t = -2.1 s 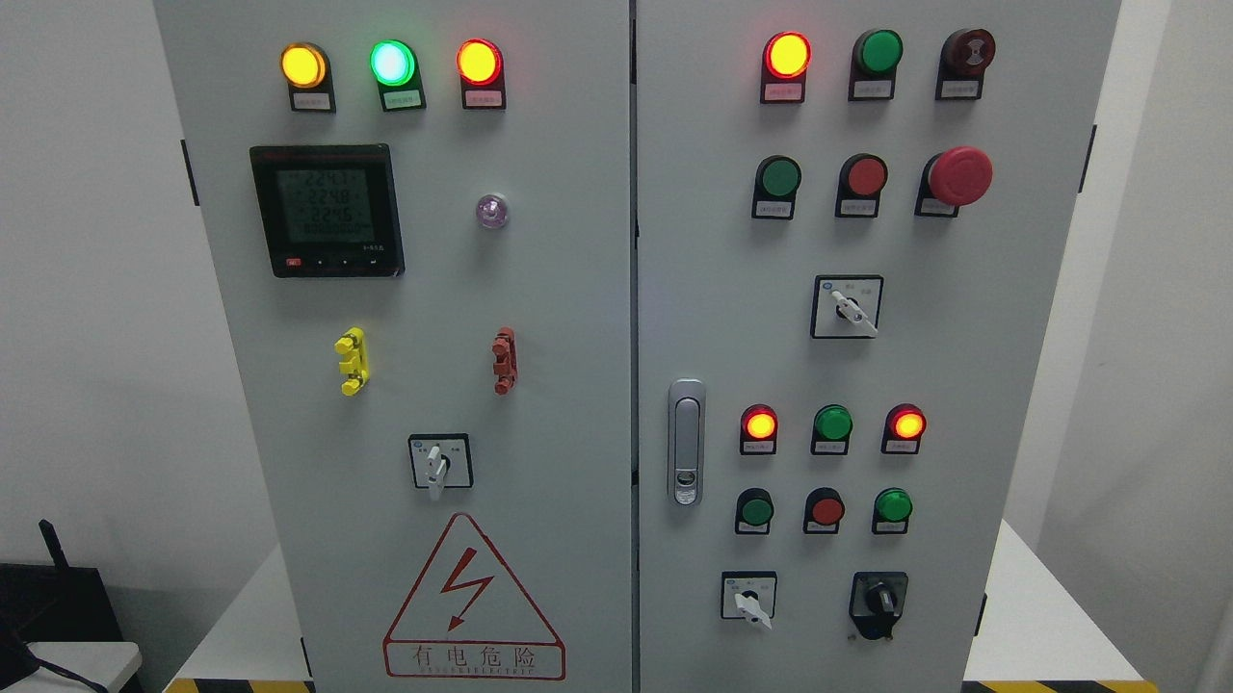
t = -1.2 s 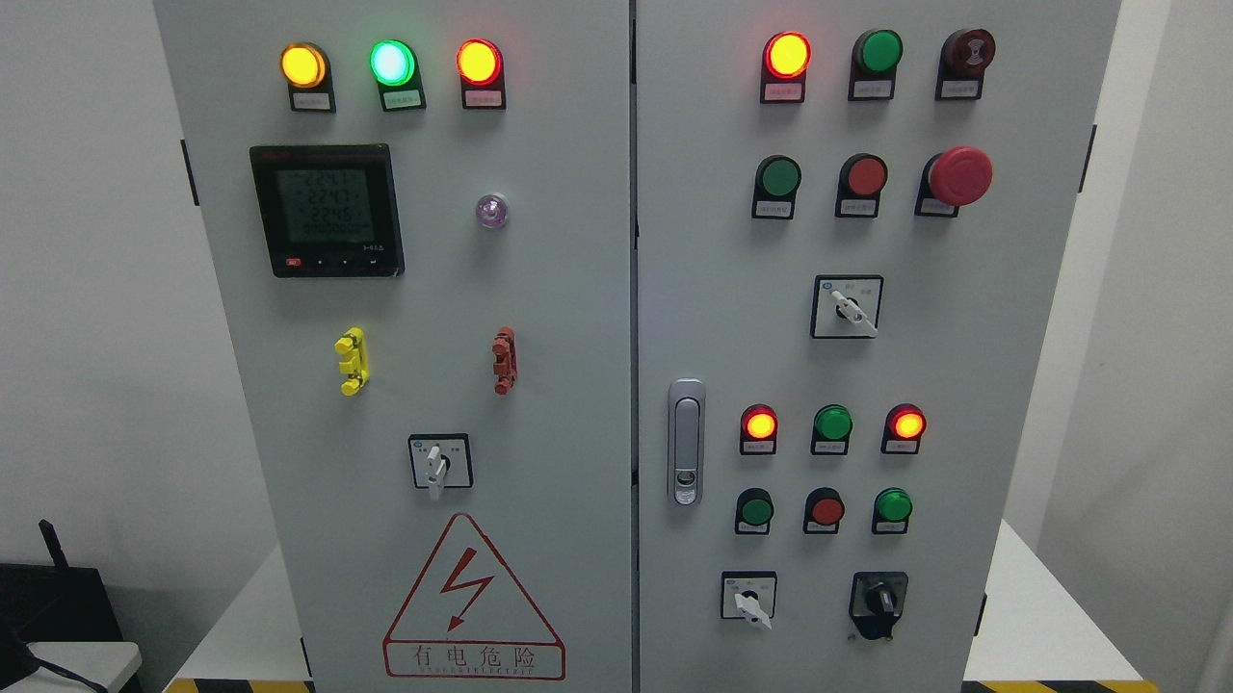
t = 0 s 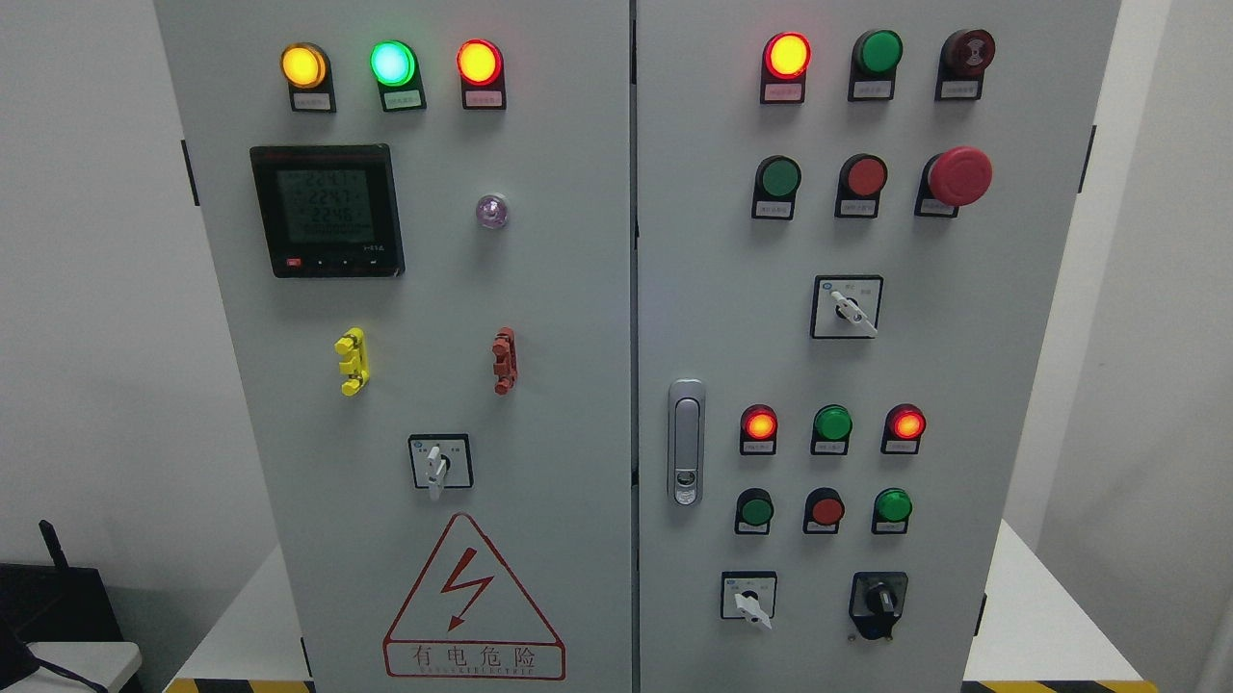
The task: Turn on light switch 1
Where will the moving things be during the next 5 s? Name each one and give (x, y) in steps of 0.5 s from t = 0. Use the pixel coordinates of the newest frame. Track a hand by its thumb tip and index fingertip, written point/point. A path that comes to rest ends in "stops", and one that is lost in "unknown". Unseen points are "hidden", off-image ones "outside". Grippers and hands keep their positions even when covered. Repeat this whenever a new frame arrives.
grey robot hand: outside outside outside outside outside outside outside outside (394, 624)/(374, 627) (432, 584)/(405, 587) (456, 557)/(429, 563)

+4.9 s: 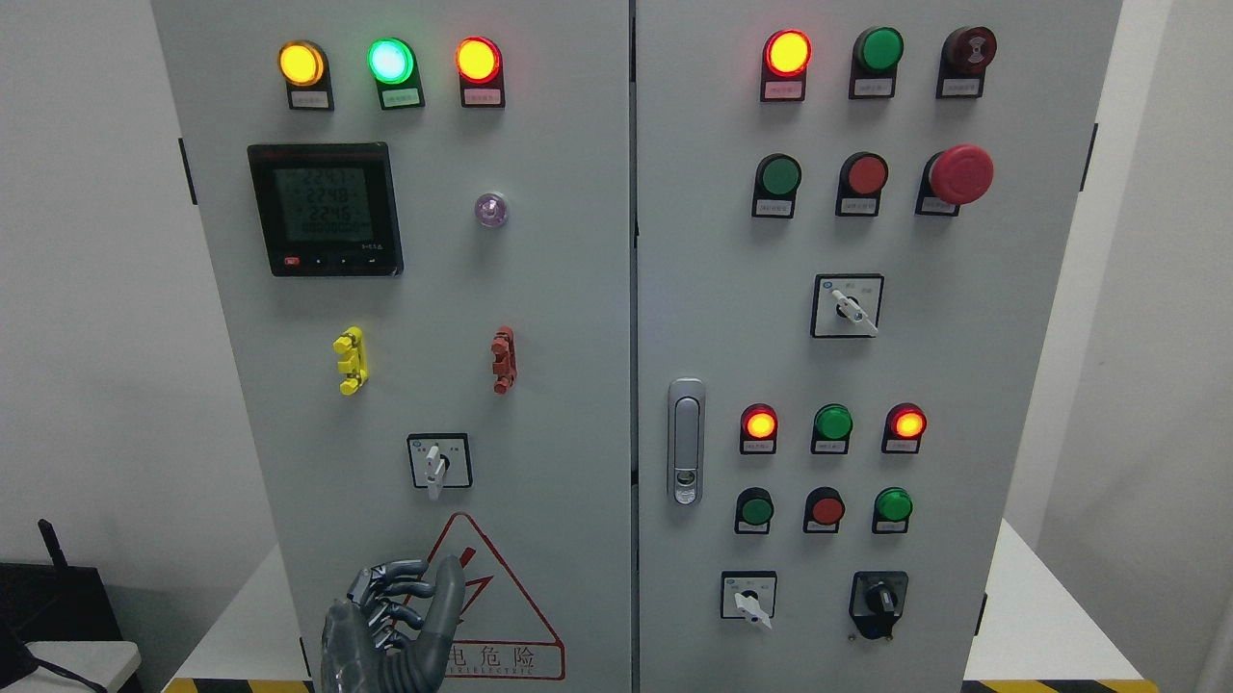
grey robot hand: (453, 560)/(426, 566) (466, 551)/(437, 556) (465, 536)/(436, 544) (462, 521)/(434, 528) (457, 505)/(429, 510) (452, 489)/(425, 493) (451, 475)/(424, 480) (452, 467)/(425, 476) stops

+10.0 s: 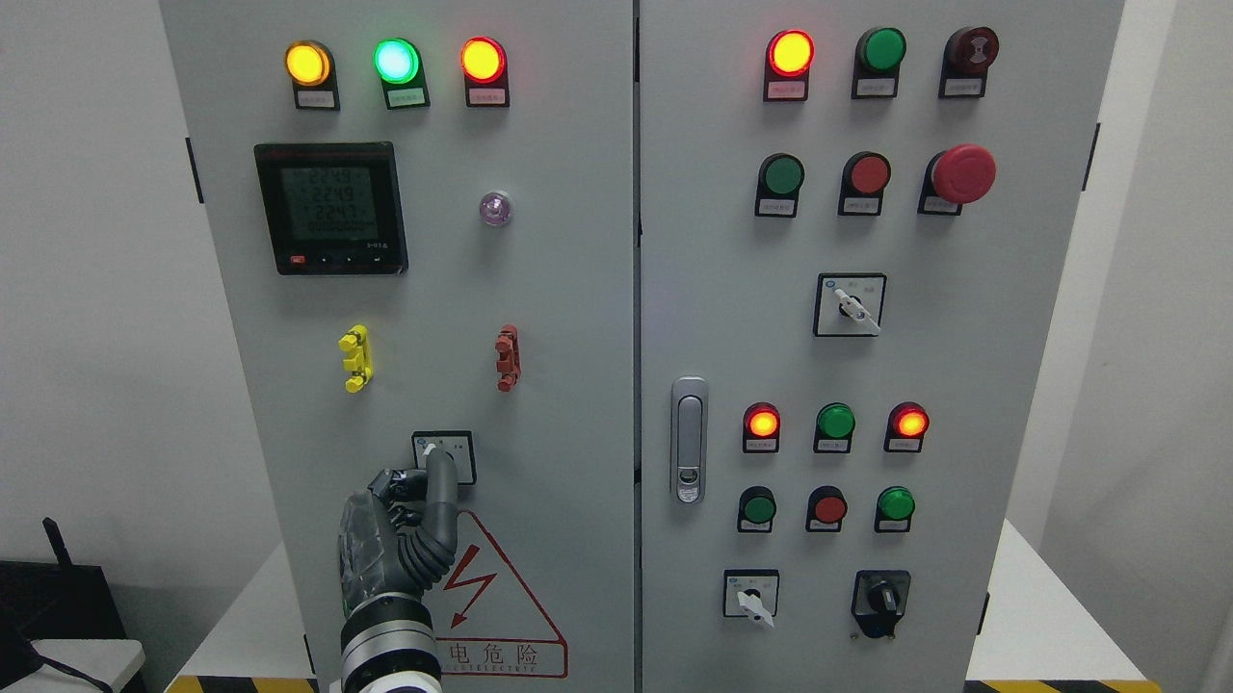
grey robot hand: (439, 452)/(432, 479) (434, 452)/(447, 479) (431, 450)/(445, 480) (428, 449)/(443, 481) (426, 447)/(441, 481) (428, 449)/(440, 482) (428, 451)/(438, 485) (425, 455)/(434, 489) (422, 464)/(430, 497) (421, 492)/(437, 520) (399, 577)/(433, 590)

